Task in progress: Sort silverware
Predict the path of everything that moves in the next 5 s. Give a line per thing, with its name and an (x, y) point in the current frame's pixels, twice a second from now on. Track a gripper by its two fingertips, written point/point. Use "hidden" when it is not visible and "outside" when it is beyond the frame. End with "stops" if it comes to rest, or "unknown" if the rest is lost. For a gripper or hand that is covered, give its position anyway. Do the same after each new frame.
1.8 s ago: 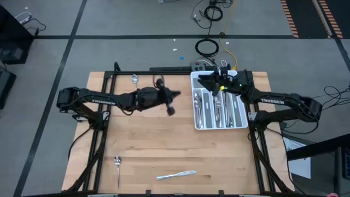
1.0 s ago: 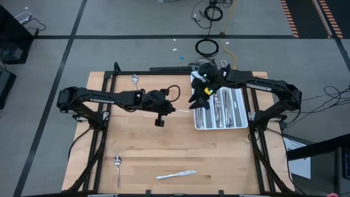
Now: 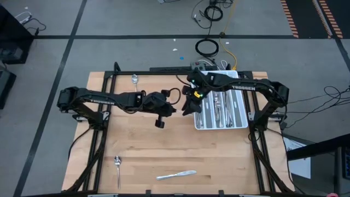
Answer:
silver fork: (178, 110) (179, 110) (179, 110) (178, 109) (186, 88) (202, 89) (216, 98) (217, 105) (218, 108) stops
robot's left gripper: (176, 110)/(176, 110) (177, 110)/(177, 110) (177, 109)/(177, 109) (178, 107)/(178, 110) (176, 91)/(179, 99) (173, 89)/(177, 97) (173, 88)/(176, 95) (172, 88)/(176, 96) (172, 89)/(176, 97) (172, 89)/(176, 97) (174, 98)/(176, 106)
robot's right gripper: (182, 114)/(182, 110) (182, 113)/(181, 110) (182, 113)/(181, 111) (182, 112)/(182, 112) (188, 88)/(188, 88) (205, 90)/(205, 90) (213, 99)/(213, 99) (217, 109)/(217, 109) (218, 114)/(218, 114) (219, 115)/(220, 115) (215, 112)/(217, 111)

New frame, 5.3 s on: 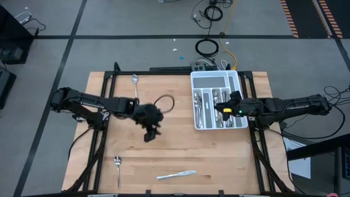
silver table knife: (177, 175) (177, 175) (177, 175) (177, 175) (177, 175) (177, 175) (177, 174) (176, 172) (175, 161) (173, 150) (175, 147)
robot's left gripper: (161, 126)/(162, 133) (157, 145)/(159, 151) (172, 165)/(174, 172) (163, 170)/(165, 177) (161, 174)/(163, 182) (166, 170)/(169, 180) (166, 172)/(168, 182) (168, 177)/(168, 178) (169, 172)/(169, 172) (166, 146)/(166, 146) (165, 142)/(165, 142)
robot's right gripper: (214, 107)/(216, 105) (215, 108)/(218, 106) (214, 112)/(217, 109) (214, 113)/(217, 109) (214, 113)/(216, 110) (214, 113)/(216, 110) (214, 114)/(217, 110) (214, 114)/(217, 110) (215, 114)/(218, 110) (215, 114)/(218, 110) (204, 126)/(205, 121)

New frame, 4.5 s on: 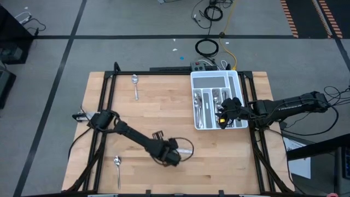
silver table knife: (173, 150) (175, 147) (177, 145) (178, 144) (178, 142) (179, 141) (180, 136) hidden (215, 99) (232, 105) (234, 108)
robot's left gripper: (166, 146)/(166, 146) (165, 142)/(165, 142) (146, 139)/(146, 140) (134, 140)/(134, 140) (131, 141)/(131, 141) (131, 142)/(131, 142) (132, 140)/(132, 140) (133, 138)/(134, 139) (134, 138)/(134, 138) (135, 136)/(135, 136) (137, 132)/(137, 132)
robot's right gripper: (215, 114)/(218, 110) (204, 126)/(205, 121) (183, 138)/(183, 133) (172, 146)/(171, 137) (177, 144)/(177, 139) (176, 142)/(176, 142) (175, 135)/(175, 135) (196, 103)/(196, 103) (215, 104)/(215, 104) (239, 111)/(239, 111) (237, 112)/(237, 112)

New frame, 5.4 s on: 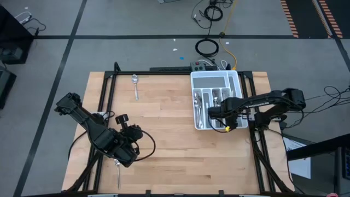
robot's left gripper: (138, 130)/(138, 130) (138, 129)/(138, 129) (142, 115)/(143, 116) (142, 110)/(143, 111) (142, 110)/(143, 111) (142, 110)/(143, 111) (142, 110)/(143, 111) (138, 99)/(138, 100) (136, 81)/(136, 82) (131, 67)/(135, 67) (131, 74)/(136, 75)
robot's right gripper: (232, 114)/(232, 114) (230, 112)/(228, 111) (229, 107)/(225, 104) (236, 103)/(236, 102) (236, 101)/(236, 101) (239, 101)/(239, 101) (233, 99)/(233, 99) (228, 91)/(228, 91) (231, 87)/(232, 86) (232, 87)/(235, 84) (229, 82)/(233, 79)

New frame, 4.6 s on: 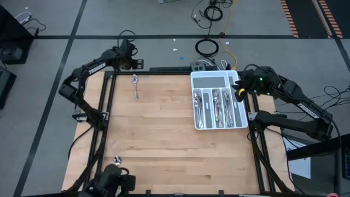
silver spoon: (136, 86) (133, 86) (130, 85) (129, 85) (137, 90) (152, 92) (165, 93) (171, 90) (177, 88) stops
robot's left gripper: (131, 66)/(135, 66) (131, 75)/(137, 76) (135, 80)/(139, 80) (138, 80)/(138, 80) (145, 78)/(145, 78) (163, 79)/(163, 79) (172, 78)/(172, 78) (179, 75)/(179, 75) (175, 75)/(176, 75) (172, 81)/(176, 81) (175, 84)/(178, 85)
robot's right gripper: (231, 86)/(235, 83) (229, 82)/(232, 79) (229, 83)/(232, 80) (230, 84)/(233, 81) (230, 84)/(233, 81) (229, 85)/(232, 82) (225, 86)/(228, 83) (220, 87)/(223, 84) (202, 90)/(204, 86) (203, 92)/(205, 88) (204, 92)/(206, 88)

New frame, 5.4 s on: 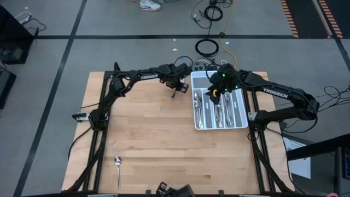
robot's left gripper: (175, 87)/(178, 89) (175, 89)/(176, 90) (165, 89)/(165, 90) (156, 71)/(156, 71) (145, 65)/(145, 65) stops
robot's right gripper: (206, 94)/(208, 90) (206, 94)/(208, 90) (203, 87)/(204, 85) (184, 84)/(184, 84) (181, 83)/(181, 83) (188, 78)/(188, 78) (189, 76)/(189, 76) (181, 83)/(181, 83) (183, 73)/(183, 73) (184, 76)/(184, 76) (180, 73)/(180, 73)

